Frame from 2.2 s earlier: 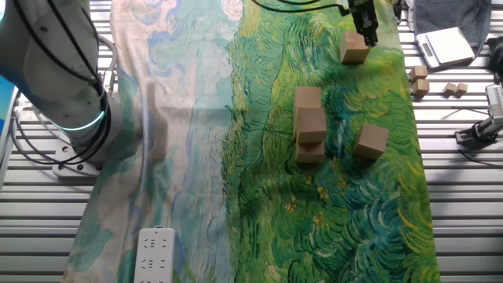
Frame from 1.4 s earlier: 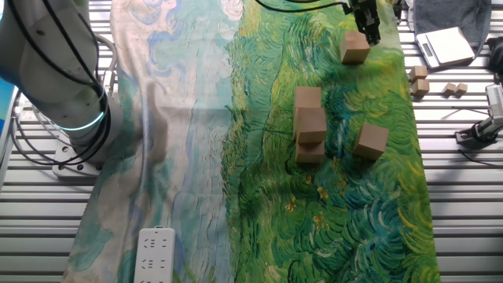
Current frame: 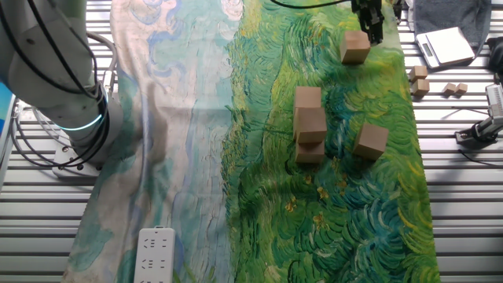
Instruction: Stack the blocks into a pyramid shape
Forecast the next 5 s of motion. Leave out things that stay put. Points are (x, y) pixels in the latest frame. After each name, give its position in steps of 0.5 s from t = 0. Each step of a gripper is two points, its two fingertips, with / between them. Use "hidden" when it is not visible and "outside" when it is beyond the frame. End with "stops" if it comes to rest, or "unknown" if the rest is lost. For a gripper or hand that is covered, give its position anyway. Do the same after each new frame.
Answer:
gripper: (362, 22)/(373, 44) (363, 22)/(373, 45) (363, 22)/(373, 45) (363, 24)/(372, 43) (364, 26)/(372, 42) (366, 25)/(374, 41) (369, 16)/(377, 32) (370, 18)/(378, 34) (368, 22)/(377, 38) stops

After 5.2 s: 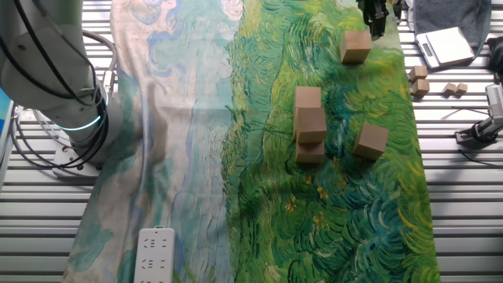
gripper: (367, 21)/(374, 38) (368, 24)/(375, 41) (362, 30)/(371, 51) (357, 26)/(369, 56) (354, 27)/(363, 56) (356, 32)/(363, 55) (355, 34)/(363, 54) stops

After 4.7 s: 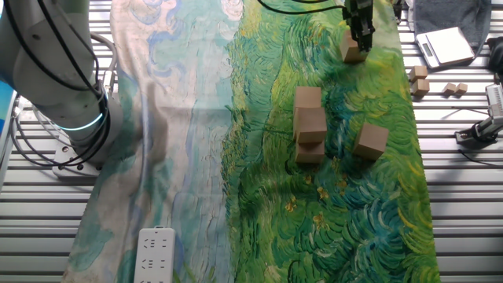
wooden block: (355, 46) (357, 42) (359, 36) (359, 30) (352, 30) (342, 32) (333, 33) (329, 31) (329, 30) (329, 31) (326, 45)
gripper: (355, 34)/(363, 53) (357, 23)/(365, 39) (361, 22)/(373, 37) (356, 20)/(371, 35) (346, 21)/(365, 33) (332, 23)/(352, 34) (325, 23)/(345, 34) (323, 23)/(343, 34) (323, 23)/(343, 34) (323, 24)/(343, 35) (318, 42)/(341, 49)

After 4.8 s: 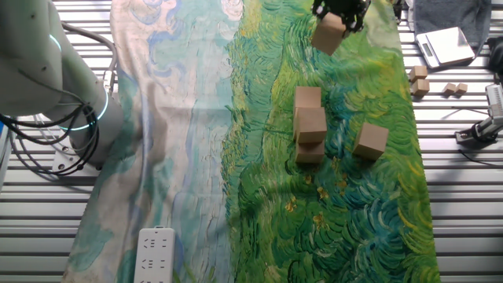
wooden block: (329, 34) (323, 62) (317, 82) (315, 88) (313, 91) (312, 94) (311, 96) (310, 98) (311, 100) stops
gripper: (321, 28)/(342, 38) (315, 54)/(338, 61) (307, 78)/(330, 82) (305, 80)/(329, 82) (302, 83)/(326, 83) (299, 89)/(323, 89) (298, 92)/(322, 92) (296, 95)/(320, 94) (297, 98)/(321, 97) stops

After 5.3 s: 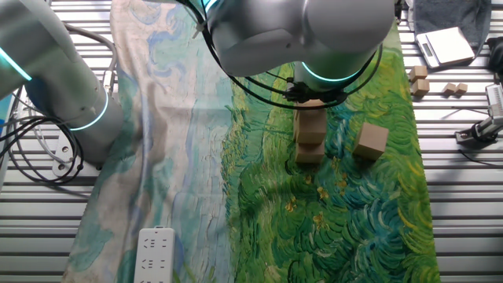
gripper: (297, 99)/(321, 98) (297, 99)/(322, 98) (296, 95)/(323, 94) (294, 81)/(330, 81) (303, 57)/(336, 59) (315, 43)/(342, 46) (334, 39)/(354, 42) (349, 48)/(357, 49) (355, 59)/(363, 60) (362, 73)/(362, 73) (366, 75)/(366, 75)

